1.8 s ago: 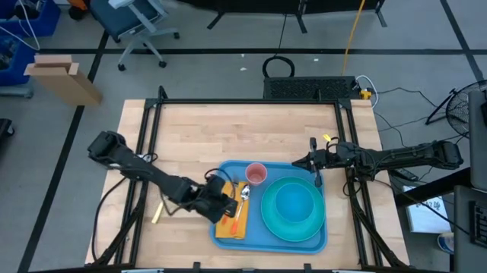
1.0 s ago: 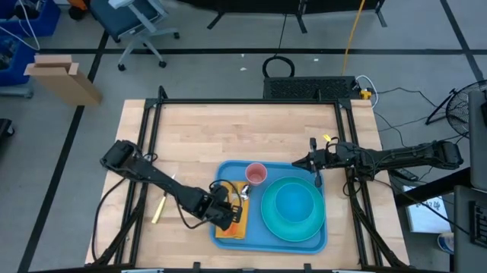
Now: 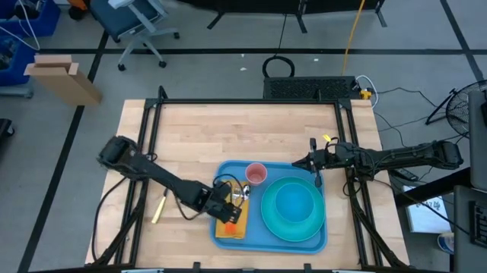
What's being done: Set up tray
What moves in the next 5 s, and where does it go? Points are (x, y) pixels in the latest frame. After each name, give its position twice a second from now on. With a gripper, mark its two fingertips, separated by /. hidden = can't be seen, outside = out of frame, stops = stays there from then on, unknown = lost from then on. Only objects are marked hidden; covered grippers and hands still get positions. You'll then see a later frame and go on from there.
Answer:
knife with cream handle: (164, 199) (164, 199) (164, 199) (164, 199) (165, 198) (174, 195) (206, 192) (227, 200) (225, 206) stops
robot's left gripper: (228, 208)/(234, 211) (172, 199)/(180, 203) (157, 212)/(164, 216) (154, 212)/(164, 216) (160, 214)/(164, 216) (168, 209)/(171, 210) (202, 202)/(205, 203) (226, 215)/(229, 216) (221, 226)/(224, 226) (220, 224)/(230, 227) (220, 210)/(229, 216)

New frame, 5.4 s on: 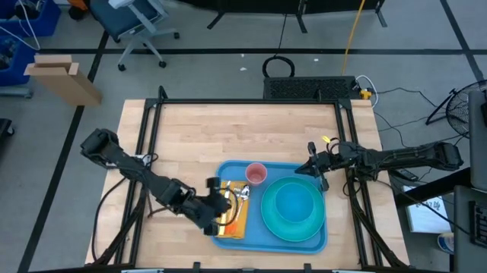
robot's left gripper: (232, 205)/(232, 206) (229, 168)/(229, 168) (203, 160)/(203, 160) (198, 157)/(198, 157) (197, 156)/(197, 156) stops
robot's right gripper: (295, 171)/(295, 171) (302, 161)/(302, 161) stops

